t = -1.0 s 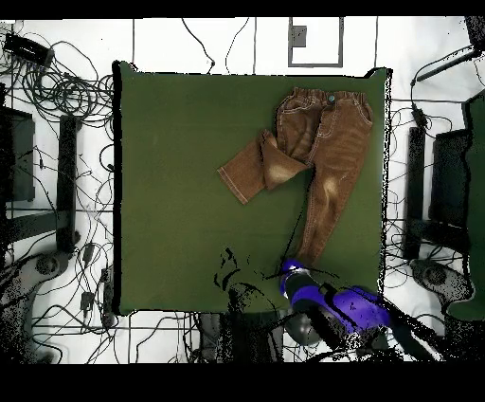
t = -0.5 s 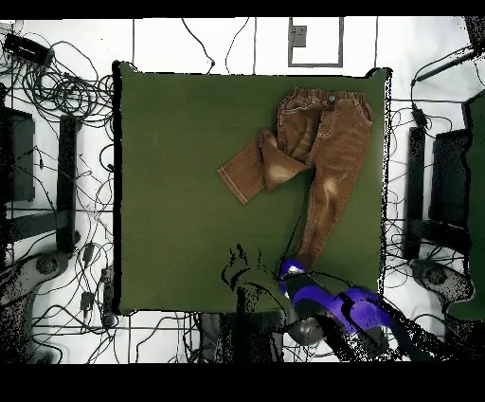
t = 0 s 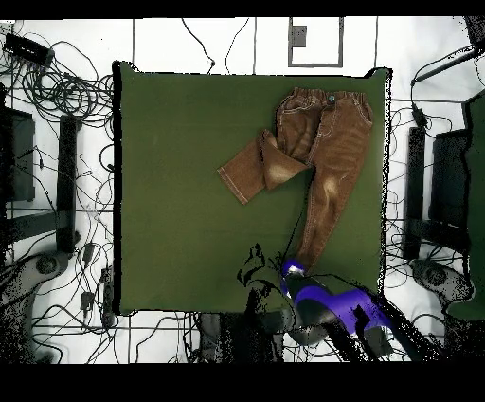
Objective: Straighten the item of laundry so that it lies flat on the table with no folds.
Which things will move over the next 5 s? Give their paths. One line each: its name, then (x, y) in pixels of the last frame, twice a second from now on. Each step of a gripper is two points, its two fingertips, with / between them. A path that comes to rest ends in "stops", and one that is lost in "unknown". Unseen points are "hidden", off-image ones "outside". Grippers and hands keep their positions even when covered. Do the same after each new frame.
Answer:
gripper: (253, 249)/(253, 249) (283, 250)/(283, 250) (307, 238)/(307, 238) (307, 228)/(307, 228) (300, 234)/(300, 234) (290, 210)/(290, 210) (287, 198)/(287, 198) (275, 198)/(290, 195) (265, 185)/(280, 183) (265, 167)/(281, 169) (274, 166)/(287, 173)

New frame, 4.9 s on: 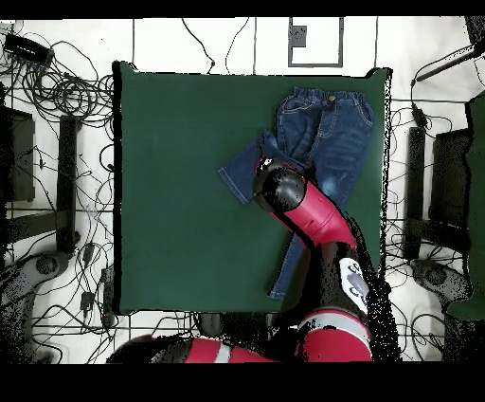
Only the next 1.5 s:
gripper: (273, 164)/(287, 170) (267, 169)/(279, 179) (258, 168)/(268, 179) (267, 167)/(277, 179)

